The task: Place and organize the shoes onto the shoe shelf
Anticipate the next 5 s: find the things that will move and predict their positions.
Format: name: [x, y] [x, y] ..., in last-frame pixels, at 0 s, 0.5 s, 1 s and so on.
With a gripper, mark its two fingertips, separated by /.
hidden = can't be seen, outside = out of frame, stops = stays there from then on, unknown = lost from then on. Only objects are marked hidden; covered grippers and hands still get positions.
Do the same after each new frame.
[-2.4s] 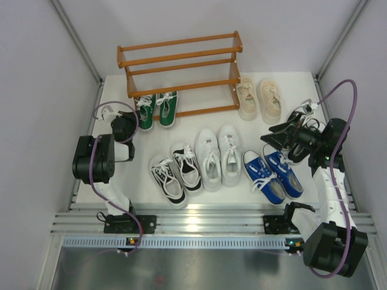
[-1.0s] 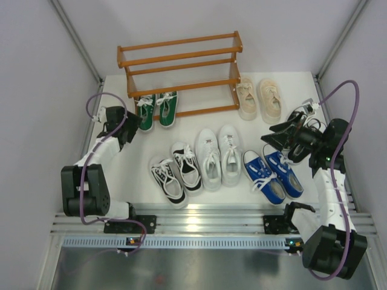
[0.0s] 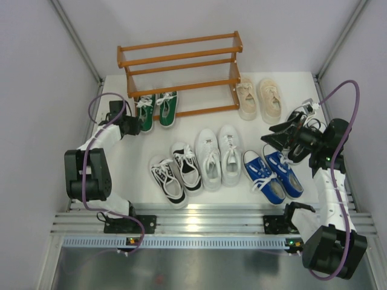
green canvas sneaker: [145, 111] [146, 110] [145, 107] [146, 103] stops
robot's left gripper: [141, 127]/[142, 124] [141, 125]/[142, 124] [141, 120]/[141, 119] [142, 112]/[142, 112] [145, 114]/[145, 113] [143, 115]/[144, 101] [149, 126]/[153, 112] [164, 129]/[168, 115] [162, 126]/[166, 115] [163, 122]/[164, 117] [164, 117]/[164, 117]

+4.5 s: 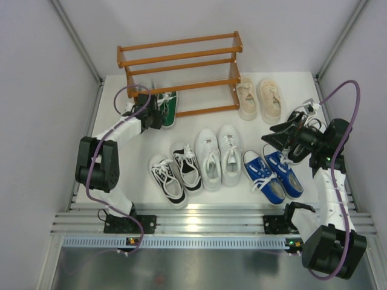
robot's left gripper: [163, 122]/[164, 117] [164, 117]/[164, 117] [163, 114]/[163, 114] [161, 113]/[161, 113] [161, 110]/[161, 110] [159, 111]/[159, 111] [159, 111]/[159, 111] [159, 111]/[159, 111] [161, 112]/[161, 112] [161, 113]/[163, 100] [153, 113]/[161, 102]

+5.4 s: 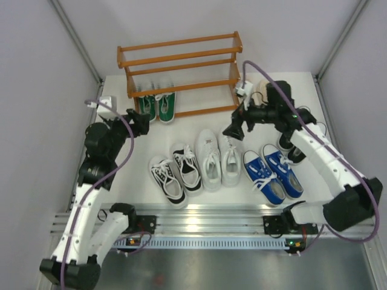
robot's left gripper: [132, 115]/[149, 113] [106, 138]/[128, 134] [105, 139]/[128, 135] [104, 139]/[127, 135] [104, 139]/[127, 135] [104, 140]/[127, 136] [104, 140]/[127, 136] [104, 140]/[127, 136] [104, 140]/[127, 136] [124, 138]/[145, 136] [173, 164]/[186, 161]
robot's right gripper: [223, 132]/[231, 115] [181, 121]/[189, 113] [182, 115]/[183, 113] [170, 113]/[171, 111] [164, 112]/[166, 109] [166, 113]/[168, 109] [168, 114]/[169, 113] [167, 116]/[167, 115] [164, 115]/[164, 115] [181, 134]/[183, 114] [229, 173]/[228, 153]

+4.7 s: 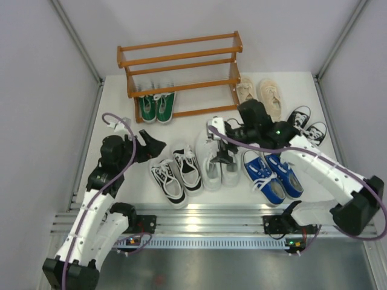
black and white sneaker: [187, 169] [187, 169] [187, 169] [187, 167] [187, 162] [190, 155] [198, 141] [209, 124] [211, 116] [204, 121] [199, 126]
robot's left gripper: [151, 148]/[165, 144] [183, 168]/[195, 166] [174, 165]/[187, 165] [181, 164]/[181, 164] [180, 153]/[180, 153] [183, 148]/[183, 148] [185, 145]/[185, 145] [162, 141]/[177, 140] [139, 149]/[155, 153] stops
robot's right gripper: [210, 160]/[208, 138] [230, 170]/[230, 150] [231, 172]/[229, 151] [240, 195]/[230, 176] [213, 183]/[202, 164] [198, 181]/[191, 162] [194, 176]/[193, 175] [209, 165]/[209, 164] [216, 146]/[215, 145] [212, 154]/[212, 153] [206, 153]/[205, 152]

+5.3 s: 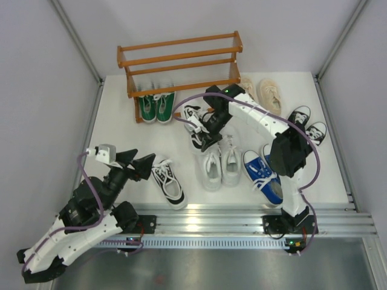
black and white sneaker: [196, 129] [193, 127] [200, 119] [210, 108] [216, 107] stops
robot's right gripper: [201, 151]/[200, 151] [195, 152]/[195, 152] [198, 139]/[198, 138] [205, 127]/[205, 126] [212, 127]/[211, 125] [214, 125]/[213, 120] [218, 124]/[217, 116] [224, 119]/[225, 108] [220, 122]/[225, 110] [209, 121]/[227, 113] [209, 112]/[225, 109]

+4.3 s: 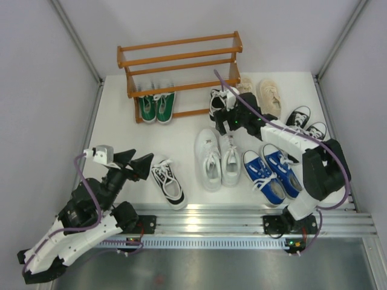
robot's right gripper: [216, 127]/[233, 117] [210, 115]/[227, 111] [212, 111]/[221, 110] [217, 108]/[217, 108] [219, 106]/[219, 106] [217, 110]/[222, 104] [224, 124]/[221, 109] [226, 124]/[222, 111] [227, 123]/[223, 108] [227, 119]/[224, 107] [225, 114]/[225, 114]

